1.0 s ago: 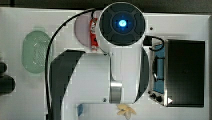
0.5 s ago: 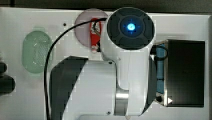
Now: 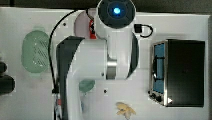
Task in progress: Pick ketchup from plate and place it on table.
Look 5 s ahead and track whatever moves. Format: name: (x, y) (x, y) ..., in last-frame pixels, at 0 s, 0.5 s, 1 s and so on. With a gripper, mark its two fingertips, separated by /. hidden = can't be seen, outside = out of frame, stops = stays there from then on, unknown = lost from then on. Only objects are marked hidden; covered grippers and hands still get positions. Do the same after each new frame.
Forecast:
red ketchup bottle: (95, 34) (95, 34) (95, 34) (95, 34) hidden hidden hidden hidden hidden (112, 53) (113, 67)
gripper: (115, 48)/(99, 35) (111, 48)/(96, 41) (109, 38)/(95, 35) (103, 32)/(89, 30) (101, 36)/(88, 35) (99, 35)/(90, 34) (99, 33)/(90, 32) (104, 30)/(94, 29) (110, 25)/(97, 21) (123, 54)/(111, 49) (118, 72)/(109, 68)

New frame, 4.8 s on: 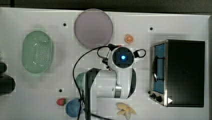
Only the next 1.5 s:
red ketchup bottle: (113, 67) hidden hidden (113, 74)
gripper: (120, 67)/(110, 64) (118, 78)/(106, 74) (120, 72)/(107, 67) (128, 62)/(112, 49)

